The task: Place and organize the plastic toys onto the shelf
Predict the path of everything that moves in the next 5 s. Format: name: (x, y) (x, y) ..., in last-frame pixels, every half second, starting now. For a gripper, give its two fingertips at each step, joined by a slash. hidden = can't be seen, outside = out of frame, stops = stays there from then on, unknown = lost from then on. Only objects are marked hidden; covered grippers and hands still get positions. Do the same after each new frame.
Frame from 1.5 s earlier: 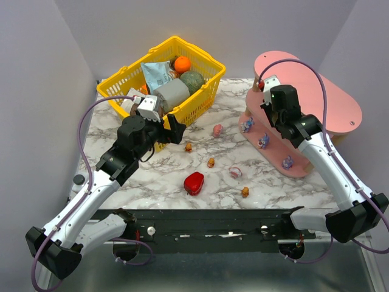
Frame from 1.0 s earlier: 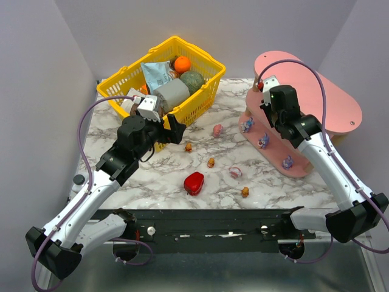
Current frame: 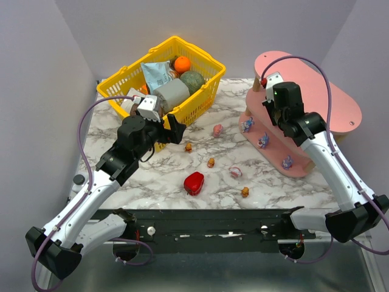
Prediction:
robot's right gripper: (279, 111)/(279, 111) (278, 113)/(279, 113) (278, 116)/(279, 115) (275, 117)/(281, 114) (275, 117)/(283, 114) (278, 116)/(287, 113) (276, 116)/(285, 114) (275, 117)/(284, 115) (273, 122)/(282, 120) (242, 148)/(253, 142) (227, 170)/(239, 161)

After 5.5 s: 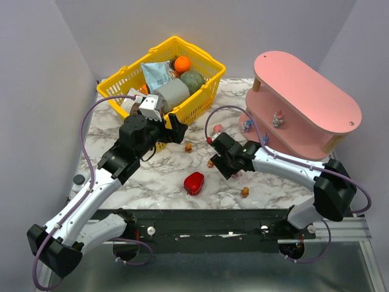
robot's right gripper: (226, 173)/(237, 164) (230, 174)/(238, 167) (233, 169)/(235, 167) (247, 139)/(249, 138) (272, 136)/(274, 135) (291, 146)/(293, 145) (299, 142)/(301, 140) (299, 143)/(302, 140) (297, 143)/(303, 139) (299, 143)/(306, 137) (301, 139)/(309, 133)

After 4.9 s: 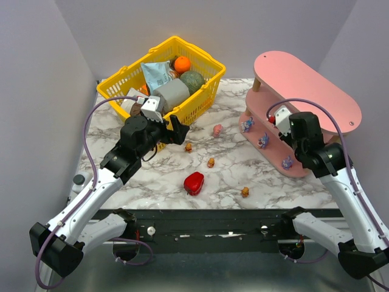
robot's right gripper: (302, 140)/(310, 134) (298, 138)/(300, 137) (300, 150)/(300, 150) (310, 147)/(310, 147) (311, 141)/(311, 140) (303, 142)/(303, 142) (300, 152)/(300, 152) (308, 145)/(308, 145) (310, 145)/(310, 145) (289, 139)/(291, 138) (236, 134)/(245, 126)

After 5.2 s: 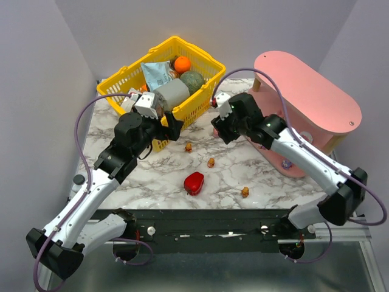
small pink figurine: (218, 130) hidden hidden hidden hidden hidden (222, 144) (229, 154) (239, 161) stops
robot's left gripper: (162, 117)/(182, 122) (159, 119)/(180, 124) (159, 121)/(180, 125) (159, 121)/(180, 125) (159, 121)/(180, 125) (159, 121)/(180, 125) (159, 122)/(180, 126) (160, 124)/(181, 128) (161, 125)/(181, 129) (174, 128)/(193, 132) (219, 142)/(227, 144)
robot's right gripper: (220, 134)/(230, 125) (214, 136)/(218, 125) (213, 134)/(217, 123) (215, 134)/(219, 124) (215, 133)/(219, 125) (216, 134)/(220, 127) (221, 144)/(226, 136) (226, 155)/(231, 148) (232, 154)/(234, 152) (233, 146)/(240, 142) (244, 141)/(255, 138)

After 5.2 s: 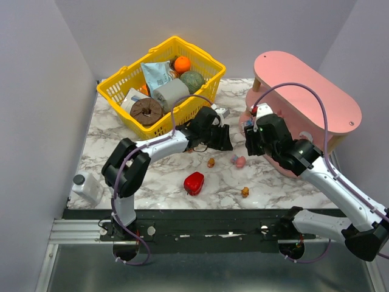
small pink figurine: (239, 161) (239, 161) (239, 161) (239, 162) (237, 155) (222, 156) (202, 168) (203, 173) (204, 179) (205, 182) (205, 183)
red bell pepper: (194, 183) (194, 183) (194, 183) (194, 183) (194, 183) (193, 184) (192, 186) (191, 189) (189, 191) stops
robot's left gripper: (226, 147)/(232, 148) (228, 159)/(235, 160) (232, 156)/(236, 157) (236, 155)/(236, 155) (233, 153)/(233, 153) (224, 142)/(224, 142) (208, 144)/(208, 144) (197, 140)/(198, 141) (183, 137)/(193, 141) (183, 139)/(195, 144) (183, 140)/(195, 144)
robot's right gripper: (247, 144)/(257, 141) (253, 147)/(264, 144) (253, 151)/(265, 148) (254, 151)/(265, 148) (244, 150)/(258, 143) (233, 141)/(247, 132) (218, 145)/(234, 147) (203, 150)/(217, 152) (201, 172)/(214, 171) (202, 176)/(210, 173) (201, 181)/(209, 177)

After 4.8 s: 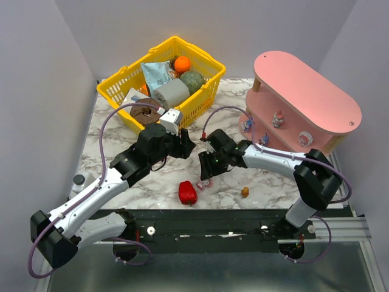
small pink figurine: (205, 182) (204, 183) (203, 183) (204, 182) (213, 172) (232, 160) (232, 161) (232, 162) (231, 164) (228, 165) (222, 137)
robot's left gripper: (183, 140)/(195, 144) (183, 140)/(195, 144) (183, 140)/(195, 144) (183, 140)/(195, 144) (180, 138)/(193, 142) (175, 132)/(189, 135) (176, 133)/(190, 136) (176, 133)/(191, 137) (176, 133)/(191, 137) (180, 141)/(194, 145) (194, 138)/(208, 147)
robot's right gripper: (201, 179)/(209, 176) (200, 181)/(209, 178) (201, 180)/(207, 177) (204, 179)/(209, 176) (214, 155)/(214, 155) (225, 144)/(229, 142) (227, 157)/(239, 152) (224, 162)/(236, 156) (226, 165)/(234, 162) (222, 163)/(231, 161) (218, 128)/(225, 132)

